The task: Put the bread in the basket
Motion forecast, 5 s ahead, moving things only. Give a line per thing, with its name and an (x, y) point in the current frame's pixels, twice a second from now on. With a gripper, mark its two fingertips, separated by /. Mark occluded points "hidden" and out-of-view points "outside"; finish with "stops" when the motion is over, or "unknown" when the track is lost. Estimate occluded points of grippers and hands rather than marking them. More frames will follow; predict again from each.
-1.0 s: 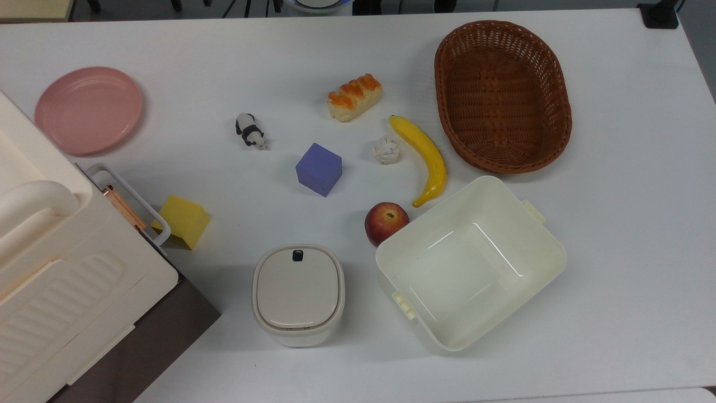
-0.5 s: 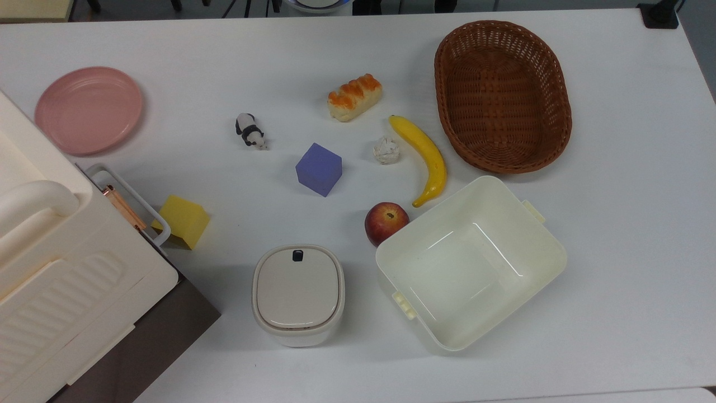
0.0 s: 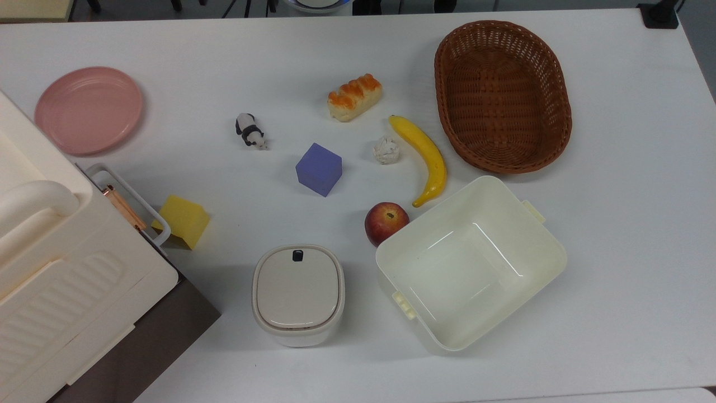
golden bread roll: (355, 97) (355, 97) (355, 97) (355, 97) (355, 97) (355, 97) (355, 97) (354, 97) (354, 98) (388, 100) (469, 79)
gripper: (206, 2)/(271, 9) outside/(300, 14) (289, 17)/(333, 41) (323, 39)/(365, 60) (330, 81)/(371, 99) (333, 88)/(374, 105) (330, 85)/(368, 107) (331, 85)/(365, 110) (341, 100)/(352, 108) (374, 106)/(384, 111) (471, 79)/(482, 82)

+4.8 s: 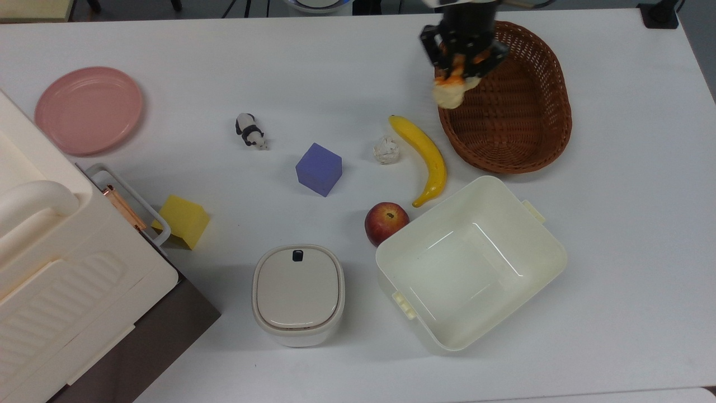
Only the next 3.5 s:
golden bread roll: (459, 82) (493, 74) (477, 118) (510, 134) stops
gripper: (446, 88)/(457, 92) (484, 78)/(498, 80) (468, 71)/(516, 80) (449, 77)/(500, 89) (340, 59)/(396, 69) (268, 34)/(328, 45) (247, 16)/(309, 24) (254, 21)/(315, 26)

